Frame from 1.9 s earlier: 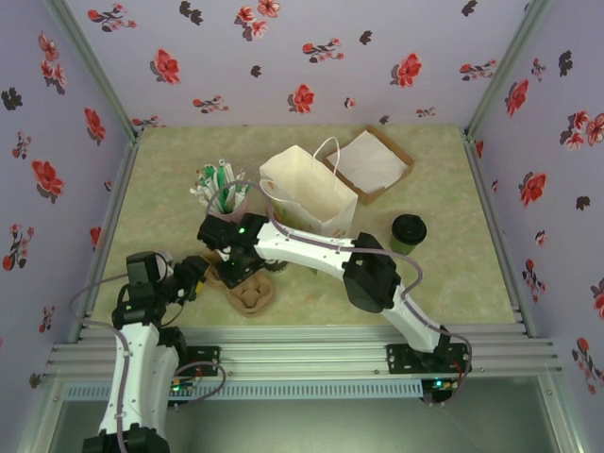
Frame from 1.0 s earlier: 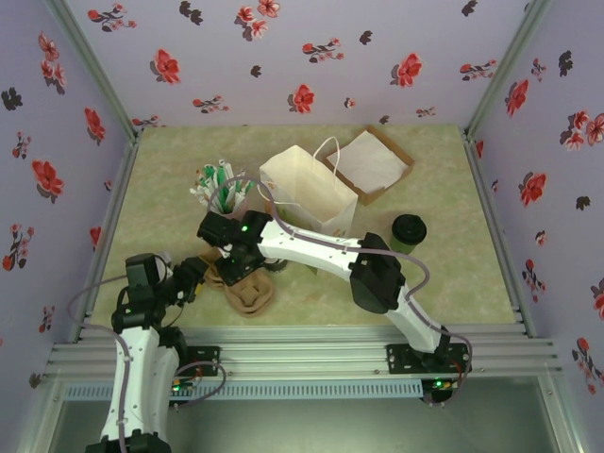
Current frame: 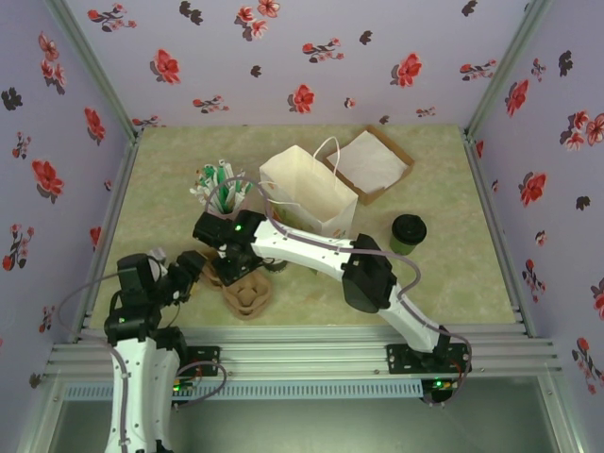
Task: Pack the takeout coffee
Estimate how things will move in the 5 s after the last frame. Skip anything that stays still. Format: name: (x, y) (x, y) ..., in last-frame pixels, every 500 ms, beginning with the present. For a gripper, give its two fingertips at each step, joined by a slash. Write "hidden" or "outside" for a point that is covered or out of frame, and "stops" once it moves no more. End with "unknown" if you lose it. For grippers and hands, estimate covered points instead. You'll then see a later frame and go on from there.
brown pulp cup carrier: (232, 277) (228, 260) (252, 231) (286, 189) (300, 166) (298, 164) (298, 163) (303, 164) (308, 165) (306, 172) (306, 179)
robot's left gripper: (197, 276)/(205, 258) (164, 257)/(182, 233) (143, 235)/(168, 211) (181, 174)/(204, 153) (224, 129)/(251, 113) (230, 134)/(257, 120) (230, 138)/(257, 124) (230, 142)/(257, 128) (223, 149)/(251, 135) (220, 162)/(248, 148) (220, 161)/(248, 148)
robot's right gripper: (230, 279)/(240, 272) (223, 262)/(235, 254) (244, 243)/(256, 235) (285, 198)/(299, 190) (304, 163)/(319, 155) (293, 161)/(307, 154) (294, 172)/(306, 165) (298, 174)/(310, 168) (304, 168)/(317, 162) (303, 176)/(315, 171) (300, 183)/(312, 177)

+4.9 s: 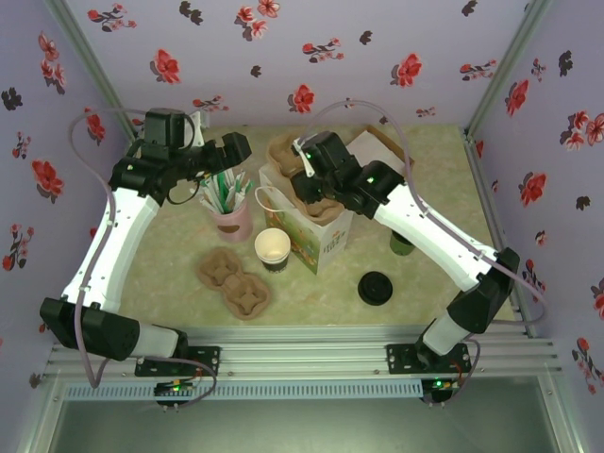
brown pulp cup carrier: (305, 178) (309, 179) (304, 173) (304, 176) (305, 183) (306, 188) (308, 191) (311, 191) (311, 196) (310, 204) (310, 212)
robot's left gripper: (220, 161)/(248, 148) (220, 162)/(248, 148) (220, 162)/(248, 148) (221, 164)/(249, 150) (223, 165)/(250, 151) (223, 165)/(251, 152) (224, 166)/(252, 153) (231, 168)/(257, 157) stops
robot's right gripper: (300, 182)/(312, 176) (304, 180)/(316, 175) (299, 173)/(312, 167) (299, 186)/(311, 181) (300, 188)/(312, 182) (302, 198)/(312, 192) (302, 198)/(313, 192) (308, 196)/(319, 190) (308, 203)/(318, 198) (308, 209)/(318, 204) (310, 212)/(321, 207)

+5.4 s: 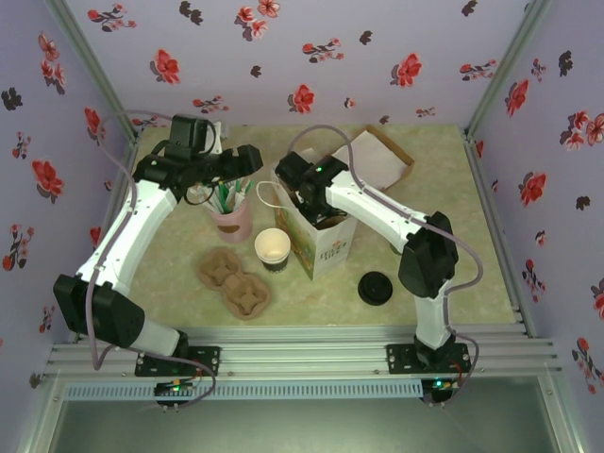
robot's left gripper: (234, 171)/(259, 161) (234, 172)/(259, 162) (233, 173)/(259, 163) (233, 173)/(259, 163) (233, 173)/(259, 162) (226, 166)/(254, 156) (224, 158)/(253, 150) (250, 169)/(279, 171) (283, 184)/(316, 197) (332, 204)/(365, 225) (360, 222)/(392, 246)
robot's right gripper: (311, 221)/(321, 215) (311, 225)/(322, 219) (310, 230)/(323, 223) (308, 232)/(324, 223) (301, 222)/(325, 210) (299, 213)/(332, 199) (296, 188)/(332, 176) (323, 192)/(359, 180) (360, 214)/(399, 205) (399, 214)/(442, 216) (409, 216)/(448, 227)

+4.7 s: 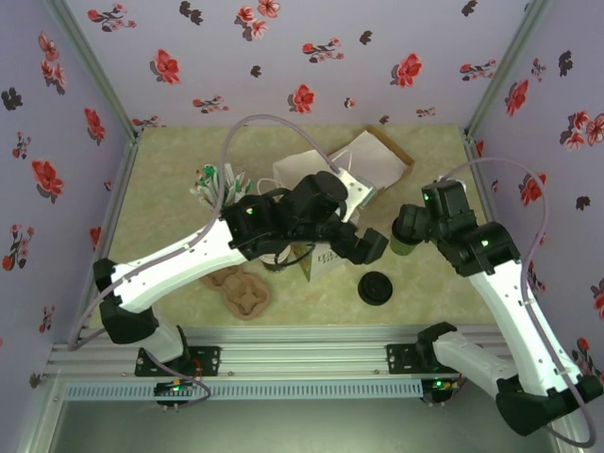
green coffee cup with black lid: (407, 234) (407, 234) (407, 234) (407, 234) (407, 234) (407, 234) (403, 234) (399, 235) (394, 235) stops
robot's left gripper: (350, 216)/(383, 240) (363, 226)/(395, 249) (359, 229)/(391, 252) (357, 226)/(388, 249) (356, 226)/(388, 250) (356, 225)/(388, 249) (356, 225)/(388, 249) (355, 226)/(387, 250) (351, 215)/(383, 239) (315, 183)/(350, 200) (266, 166)/(303, 174)
robot's right gripper: (409, 216)/(450, 223) (409, 216)/(447, 227) (406, 213)/(439, 225) (401, 210)/(430, 224) (399, 215)/(426, 229) (398, 219)/(423, 232) (392, 221)/(418, 230) (381, 229)/(410, 233) (381, 230)/(414, 235) (380, 223)/(413, 228) (381, 226)/(412, 230)

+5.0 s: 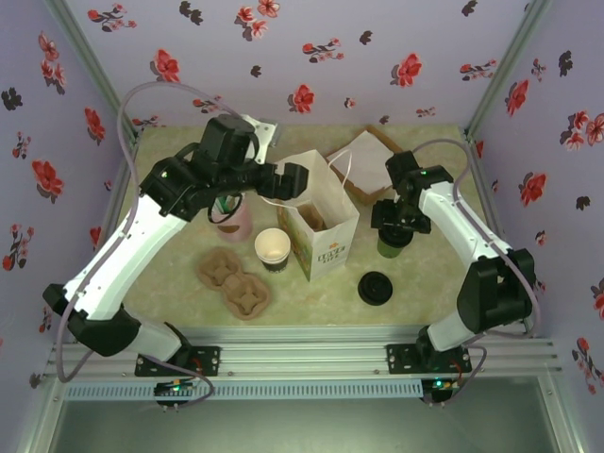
brown pulp cup carrier: (311, 226) (311, 226) (311, 226) (311, 226) (311, 226) (311, 226) (312, 227) (313, 229) (317, 234) (322, 240) (327, 246)
printed paper bag with handles: (314, 214) (314, 214) (314, 214) (314, 214) (314, 214) (314, 214) (315, 216) (315, 218) (319, 224) (324, 230) (329, 237)
green coffee cup with black lid: (394, 237) (394, 237) (394, 237) (399, 222) (401, 209) (401, 201) (376, 201) (352, 200) (345, 205) (342, 213) (338, 221)
robot's left gripper: (267, 166)/(303, 175) (263, 170)/(298, 178) (263, 172)/(298, 179) (244, 158)/(280, 159) (240, 143)/(268, 140) (251, 143)/(266, 141) (275, 154)/(288, 154) (287, 168)/(299, 169) (296, 173)/(308, 174) (305, 177)/(317, 178) (298, 171)/(315, 173)
robot's right gripper: (381, 226)/(412, 229) (383, 228)/(412, 231) (385, 229)/(411, 231) (390, 218)/(416, 221) (395, 202)/(423, 204) (400, 198)/(429, 199) (381, 201)/(408, 197) (354, 200)/(381, 194) (338, 200)/(365, 193) (327, 204)/(354, 195) (330, 217)/(355, 207)

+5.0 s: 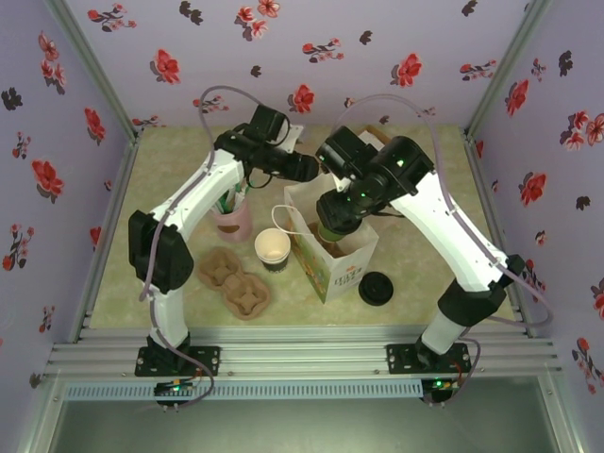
green coffee cup with black lid: (338, 221) (338, 228) (338, 235) (338, 243) (339, 249) stops
robot's left gripper: (298, 171)/(315, 173) (292, 166)/(312, 169) (288, 165)/(309, 167) (285, 166)/(306, 167) (281, 164)/(302, 165) (277, 164)/(301, 166) (257, 157)/(287, 158) (235, 179)/(265, 183) (235, 206)/(264, 213) (242, 211)/(270, 218) (248, 210)/(275, 217)
robot's right gripper: (330, 218)/(355, 207) (329, 232)/(353, 220) (326, 235)/(350, 223) (329, 244)/(352, 231) (332, 251)/(355, 238) (332, 255)/(354, 243) (328, 254)/(350, 243) stops

